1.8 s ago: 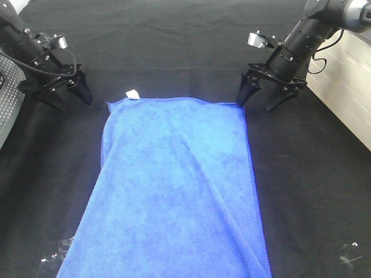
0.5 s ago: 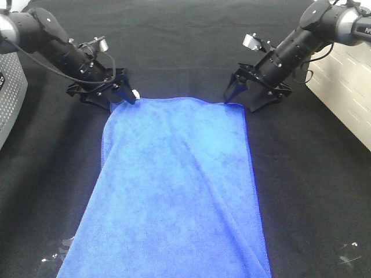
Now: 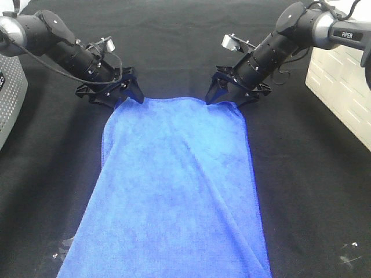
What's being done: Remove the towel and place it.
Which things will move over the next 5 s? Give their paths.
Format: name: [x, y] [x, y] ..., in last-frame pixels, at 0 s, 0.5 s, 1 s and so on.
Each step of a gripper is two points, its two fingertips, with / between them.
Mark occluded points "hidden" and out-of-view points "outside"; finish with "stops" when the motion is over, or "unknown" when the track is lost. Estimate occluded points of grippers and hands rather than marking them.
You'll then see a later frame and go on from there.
blue towel: [173, 195] [173, 195] [174, 190] [175, 185] [176, 181] [178, 182] [180, 182] [181, 183] [181, 185] stops
left gripper: [117, 108]/[141, 103] [132, 106]/[138, 104] [130, 93]/[135, 91] [127, 80]/[132, 78] [128, 70]/[132, 68] [137, 71]/[141, 70] [146, 72]/[150, 71] [153, 78]/[157, 76] [153, 81]/[157, 79] [152, 76]/[158, 73] [145, 66]/[155, 63]
right gripper: [208, 104]/[237, 107] [224, 110]/[230, 110] [230, 94]/[234, 94] [236, 78]/[239, 78] [238, 65]/[242, 65] [234, 62]/[237, 63] [229, 60]/[233, 61] [226, 61]/[229, 62] [226, 66]/[230, 67] [228, 71]/[234, 75] [234, 67]/[240, 68]

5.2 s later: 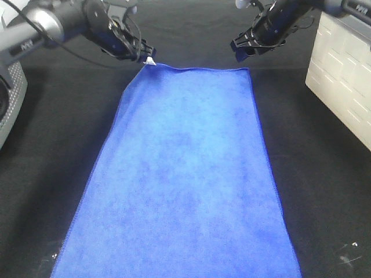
left gripper: [139, 60]/[152, 57] [90, 53]/[126, 58] [47, 30]/[88, 35] outside outside outside outside outside outside outside outside
right gripper: [237, 60]/[243, 59] [251, 47]/[278, 45] [259, 14]/[289, 15] outside outside outside outside outside outside outside outside

